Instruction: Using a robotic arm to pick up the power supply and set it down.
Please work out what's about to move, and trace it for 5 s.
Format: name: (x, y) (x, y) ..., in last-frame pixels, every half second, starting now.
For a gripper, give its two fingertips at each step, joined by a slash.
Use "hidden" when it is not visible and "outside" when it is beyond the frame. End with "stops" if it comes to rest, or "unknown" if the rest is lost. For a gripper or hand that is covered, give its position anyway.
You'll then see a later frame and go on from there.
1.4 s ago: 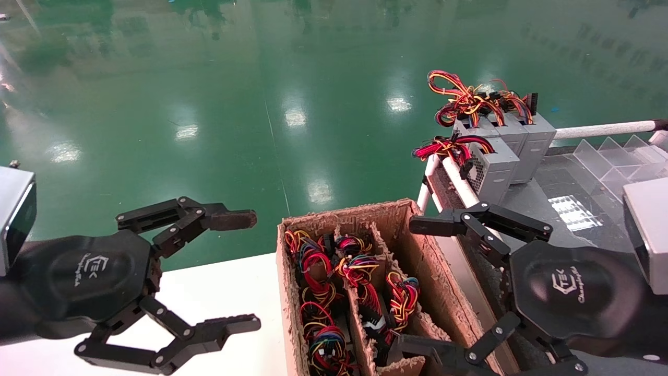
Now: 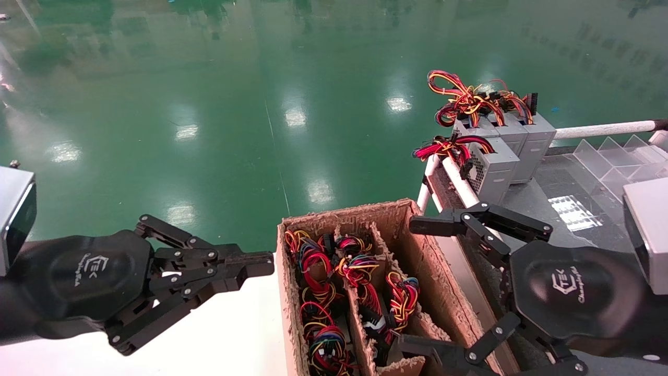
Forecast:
gray power supply with colored cables: (396, 329) (396, 329) (396, 329) (396, 329) (396, 329) (396, 329) (396, 330) (396, 331) (413, 302) (454, 228) (514, 183)
robot's left gripper: (275, 270)/(275, 258) (275, 270)/(275, 258) (272, 288)/(271, 242) (260, 315)/(261, 224) (252, 327)/(255, 216) stops
robot's right gripper: (403, 341)/(408, 247) (403, 341)/(408, 247) (404, 318)/(413, 237) (398, 305)/(413, 255) (396, 314)/(411, 272) (392, 319)/(404, 285) (390, 318)/(396, 302) (392, 302)/(394, 295) (416, 219)/(419, 213) (489, 109)/(493, 103) (561, 70)/(566, 65)

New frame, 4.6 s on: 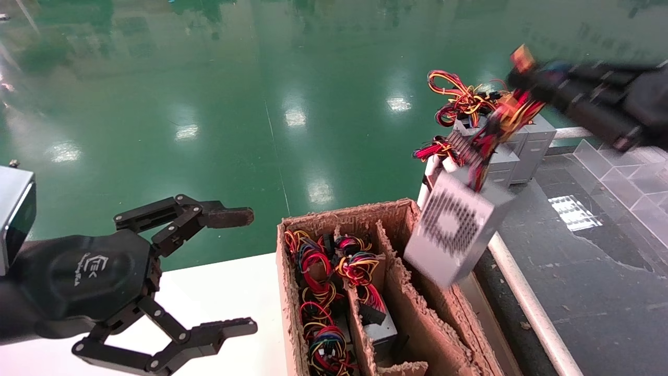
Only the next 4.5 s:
gray power supply with colored cables: (463, 211) (526, 175) (557, 185) (540, 174) (527, 166) stops
robot's right gripper: (506, 92)/(511, 86) (572, 72)/(577, 68) (596, 89)/(601, 86) (563, 82)/(568, 79) (533, 80)/(538, 76) (528, 87)/(533, 84) (524, 97)/(535, 89) (520, 95)/(546, 79) (521, 73)/(558, 51) (500, 87)/(535, 58)

